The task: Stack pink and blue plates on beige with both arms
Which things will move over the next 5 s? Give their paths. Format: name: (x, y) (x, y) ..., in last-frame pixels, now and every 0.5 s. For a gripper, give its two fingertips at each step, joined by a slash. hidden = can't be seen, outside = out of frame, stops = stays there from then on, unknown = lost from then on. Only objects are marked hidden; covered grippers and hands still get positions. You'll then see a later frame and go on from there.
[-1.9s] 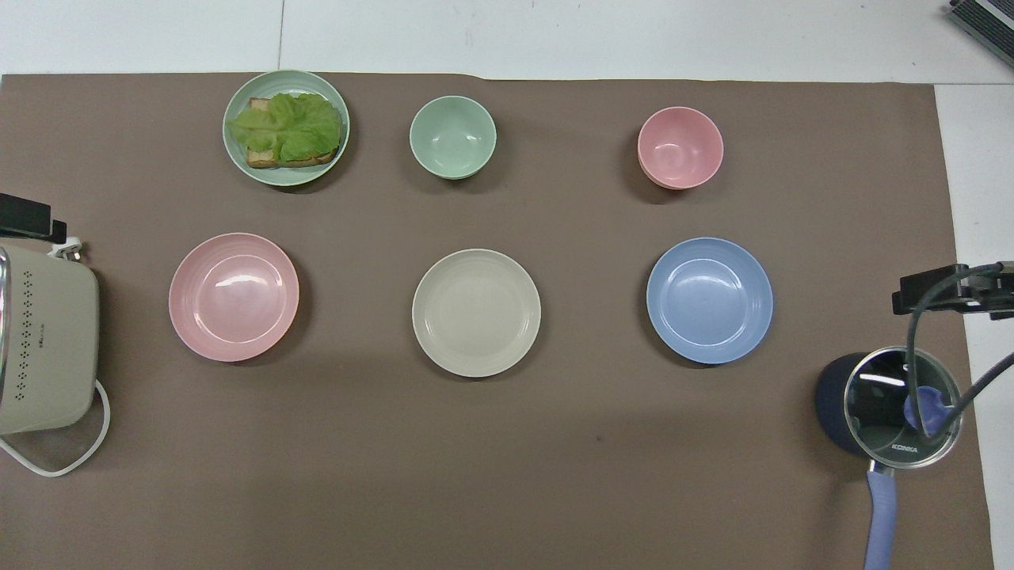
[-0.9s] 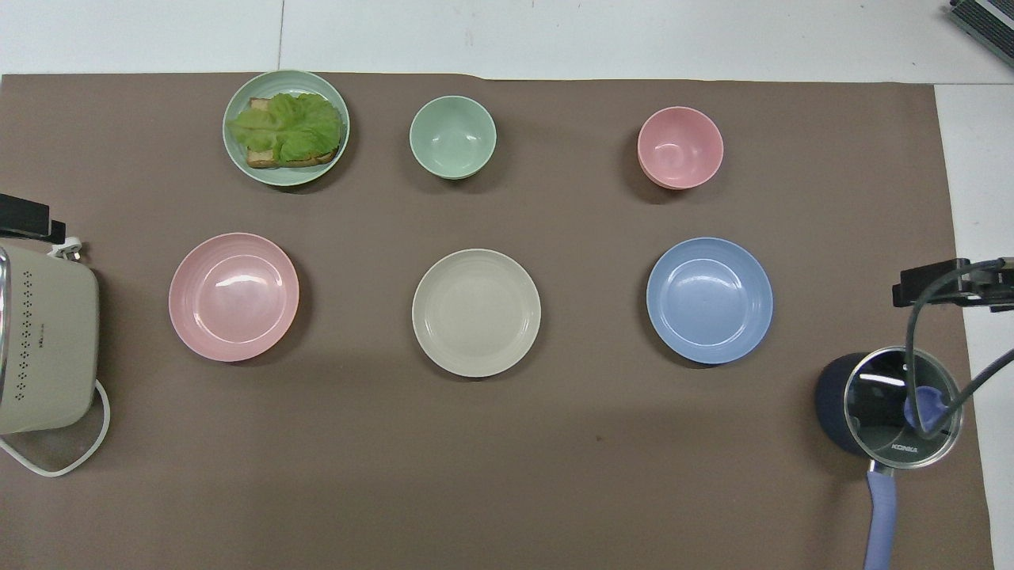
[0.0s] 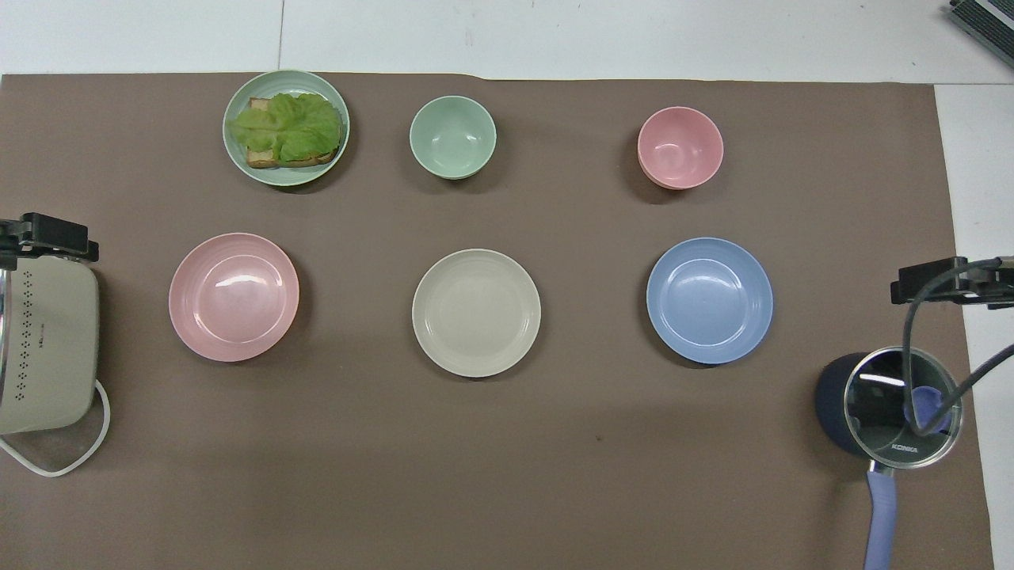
pink plate: (235, 296) (235, 296) (235, 296) (235, 296) (235, 296) (239, 296) (242, 298) (259, 282) (362, 282) (441, 291) (475, 305)
robot's left gripper: (90, 252)/(16, 261) (147, 270)/(83, 280) (189, 283)/(131, 291) (203, 298)/(148, 306) (195, 302)/(166, 306) (182, 303)/(179, 303) (177, 302)/(174, 302) (190, 289)/(187, 289) (290, 291)/(287, 291) (371, 299)/(368, 299) (413, 311)/(410, 312)
robot's right gripper: (989, 298)/(899, 293) (988, 300)/(898, 295) (987, 301)/(897, 296) (987, 302)/(897, 297) (988, 305)/(898, 300) (988, 305)/(898, 300) (988, 305)/(898, 300) (987, 306)/(897, 301) (992, 312)/(903, 305) (970, 303)/(886, 296) (907, 274)/(832, 270)

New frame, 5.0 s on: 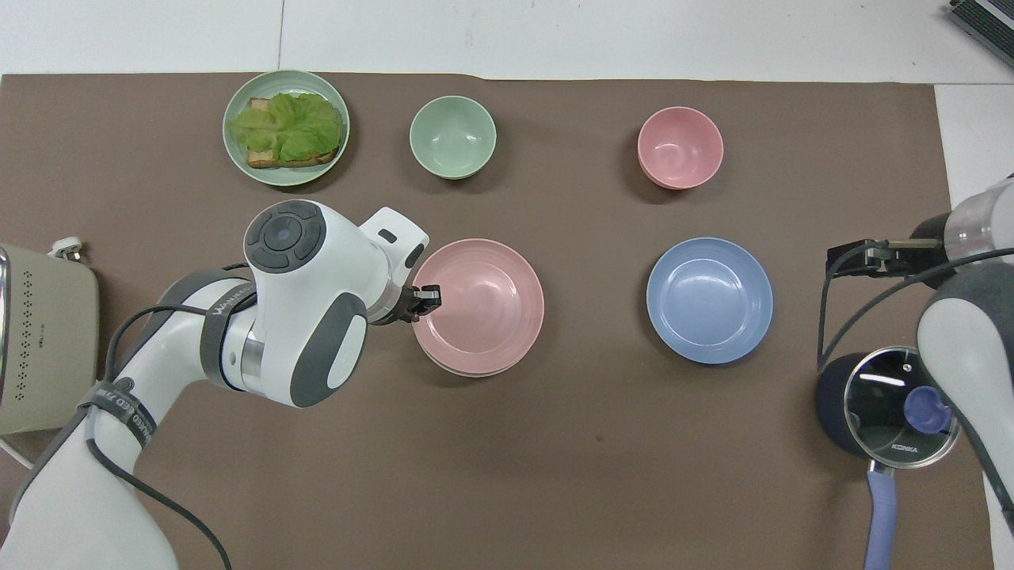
blue plate: (710, 301) (710, 301) (710, 301) (710, 301) (702, 301) (702, 286) (674, 283) (599, 293) (500, 290) (480, 295) (482, 302)
robot's left gripper: (414, 312)/(411, 313) (425, 316)/(403, 320) (426, 298)/(369, 309) (320, 258)/(259, 268) (211, 239)/(144, 251) (156, 240)/(81, 250) (102, 242)/(17, 253) (93, 247)/(7, 259) stops
robot's right gripper: (904, 274)/(830, 270) (834, 260)/(771, 260) (807, 289)/(750, 291) (786, 304)/(735, 302) (761, 304)/(751, 303) (768, 279)/(765, 279) (747, 275)/(743, 275) (671, 286)/(668, 287) (559, 294)/(556, 293) (546, 300)/(543, 300) (546, 306)/(543, 305)

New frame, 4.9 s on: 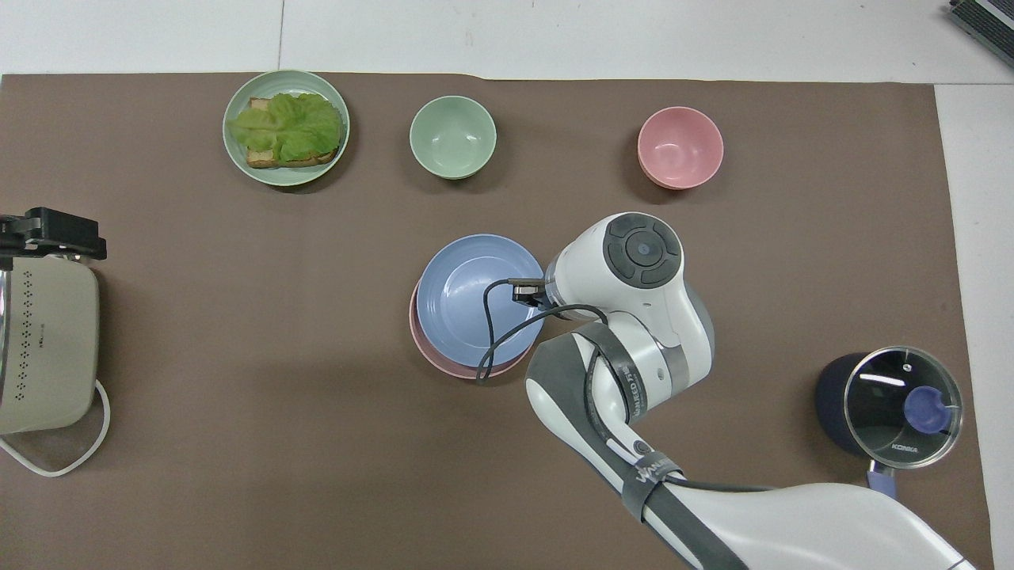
robot's right gripper: (546, 305)/(543, 304) (549, 313)/(546, 313) (544, 315)/(541, 314) (550, 316)/(534, 314) (594, 281)/(536, 275) (709, 242)/(643, 228) (796, 247)/(716, 226) (926, 261)/(833, 244) (998, 277)/(904, 267) (988, 295)/(895, 284) (989, 295)/(898, 293)

